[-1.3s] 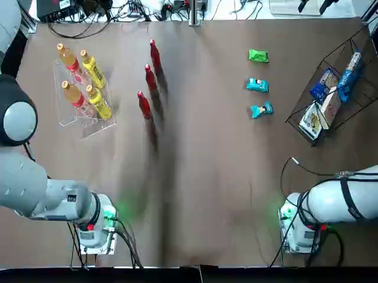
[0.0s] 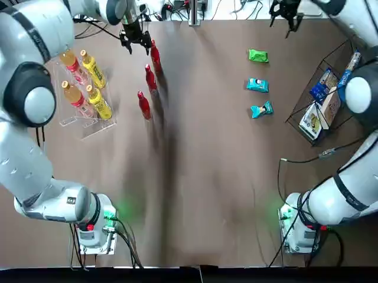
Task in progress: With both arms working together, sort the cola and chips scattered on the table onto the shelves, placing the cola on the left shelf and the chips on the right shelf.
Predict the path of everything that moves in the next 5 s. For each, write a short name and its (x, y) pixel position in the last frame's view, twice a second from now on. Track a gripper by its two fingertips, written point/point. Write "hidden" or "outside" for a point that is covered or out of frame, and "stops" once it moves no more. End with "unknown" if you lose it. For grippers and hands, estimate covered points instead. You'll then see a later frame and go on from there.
red cola bottle: (155, 57) (155, 57) (155, 57) (155, 57) (155, 57) (155, 57) (155, 56) (155, 56) (147, 52) (134, 48) (99, 47)
green chip bag: (259, 56) (259, 56) (259, 56) (259, 56) (259, 54) (280, 42) (327, 23) (373, 6) hidden hidden hidden
left gripper: (131, 54)/(148, 55) (135, 52)/(151, 52) (140, 50)/(153, 49) (145, 48)/(156, 46) (147, 47)/(157, 45) (147, 46)/(156, 45) (149, 46)/(156, 45) (150, 46)/(155, 44) (142, 40)/(148, 38) (128, 34)/(134, 32) (90, 30)/(98, 28)
right gripper: (270, 27)/(286, 38) (267, 36)/(278, 46) (264, 45)/(271, 55) (261, 54)/(263, 63) (262, 52)/(263, 58) (282, 37)/(284, 42) (328, 19)/(331, 24) (373, 2)/(377, 7) outside outside outside

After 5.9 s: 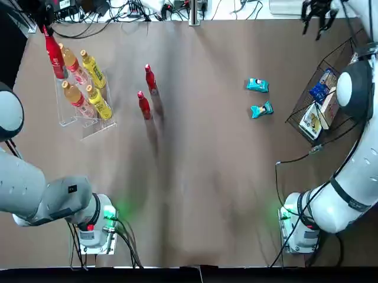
red cola bottle: (56, 54) (57, 67) (59, 80) (60, 92) (53, 93) stops
teal chip bag: (258, 85) (258, 85) (258, 85) (258, 85) (258, 85) (261, 77) (284, 47) (337, 20) (360, 24) (374, 35) hidden
left gripper: (43, 33)/(51, 32) (46, 47)/(53, 46) (48, 61)/(55, 60) (50, 73)/(57, 72) (41, 56)/(59, 62) (50, 41)/(72, 47) (102, 47)/(121, 50) (129, 58)/(146, 62) (138, 65)/(153, 68) (142, 71)/(155, 73) (143, 73)/(152, 74)
right gripper: (304, 34)/(317, 40) (288, 48)/(298, 55) (273, 63)/(279, 70) (258, 76)/(262, 85) (258, 81)/(260, 88) (261, 73)/(263, 78) (284, 41)/(286, 46) (337, 15)/(342, 18) (357, 17)/(363, 20) (369, 27)/(375, 29) (368, 35)/(377, 39)

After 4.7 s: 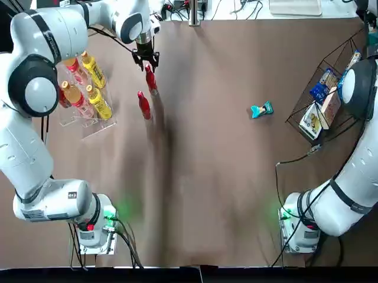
red cola bottle: (151, 80) (151, 80) (150, 78) (144, 62) (117, 56) (86, 53) (65, 56) (54, 61) (52, 67) (51, 72) (51, 74)
teal chip bag: (376, 38) hidden hidden hidden hidden hidden (374, 50) (374, 50) (374, 50) hidden hidden
teal chip bag: (262, 110) (262, 110) (262, 110) (262, 110) (262, 110) (262, 110) (262, 110) (261, 110) (268, 101) (296, 67) (331, 44)
left gripper: (142, 71)/(154, 73) (143, 74)/(151, 74) (145, 72)/(150, 73) (137, 55)/(144, 55) (108, 45)/(116, 45) (77, 40)/(85, 39) (54, 42)/(61, 40) (42, 47)/(48, 45) (42, 55)/(48, 53) (41, 60)/(48, 60) (41, 54)/(52, 60)
right gripper: (371, 29)/(377, 32) (367, 38)/(377, 43) (365, 42)/(377, 47) (335, 39)/(347, 40) (299, 57)/(309, 61) (268, 81)/(277, 87) (262, 99)/(269, 106) (261, 106)/(266, 112) (269, 96)/(271, 101) (296, 60)/(300, 64) (331, 36)/(335, 38)

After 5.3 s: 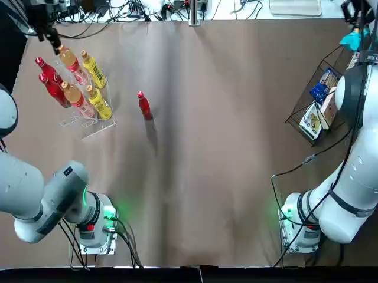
teal chip bag: (354, 40) (370, 48) hidden hidden hidden hidden hidden hidden hidden hidden hidden
left gripper: (41, 41)/(57, 54) (95, 63)/(113, 71) (110, 78)/(127, 83) (122, 91)/(138, 95) (133, 103)/(147, 106) (134, 104)/(145, 106) (133, 101)/(144, 104) (134, 99)/(145, 99) (135, 98)/(145, 98) stops
right gripper: (354, 31)/(360, 33) (369, 38)/(375, 40) (367, 41)/(376, 44) (364, 44)/(376, 48) (361, 45)/(375, 50) (356, 32)/(371, 38) (324, 18)/(335, 22) (310, 17)/(324, 22) (298, 20)/(320, 27) (304, 26)/(324, 30) (307, 22)/(326, 23)

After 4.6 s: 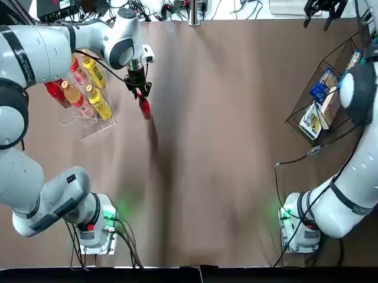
red cola bottle: (145, 106) (144, 106) (143, 103) (136, 90) (118, 68) (91, 55) (71, 50) (56, 41) (44, 31) (45, 34) (51, 41)
left gripper: (136, 99)/(144, 99) (137, 99)/(144, 99) (136, 97)/(142, 95) (129, 82)/(136, 80) (109, 56)/(117, 54) (81, 40)/(89, 39) (60, 33)/(68, 33) (47, 24)/(55, 23) (34, 15)/(42, 14) (35, 19)/(42, 17) (41, 28)/(47, 26)
right gripper: (305, 27)/(325, 30) (307, 21)/(327, 22) (306, 20)/(327, 20) (303, 24)/(324, 23) (302, 24)/(322, 21) (306, 27)/(326, 25) (311, 27)/(333, 24) (310, 26)/(331, 24) stops

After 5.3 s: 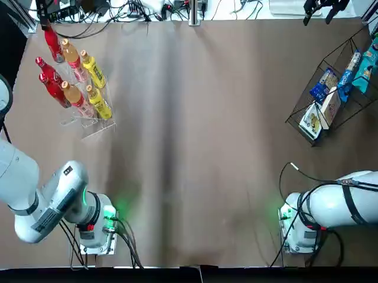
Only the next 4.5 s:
red cola bottle: (53, 42) (54, 47) (53, 48) (51, 50) (50, 53) (49, 55) (48, 56) stops
left gripper: (44, 29)/(49, 27) (44, 35)/(50, 33) (42, 37)/(47, 34) (38, 40)/(44, 37) (36, 42)/(41, 39) (35, 43)/(40, 40) stops
right gripper: (305, 25)/(328, 24) (305, 25)/(328, 24) (306, 24)/(329, 24) (305, 25)/(328, 24) (304, 25)/(327, 24) (304, 25)/(327, 24) (303, 26)/(325, 24) (300, 27)/(322, 26) stops

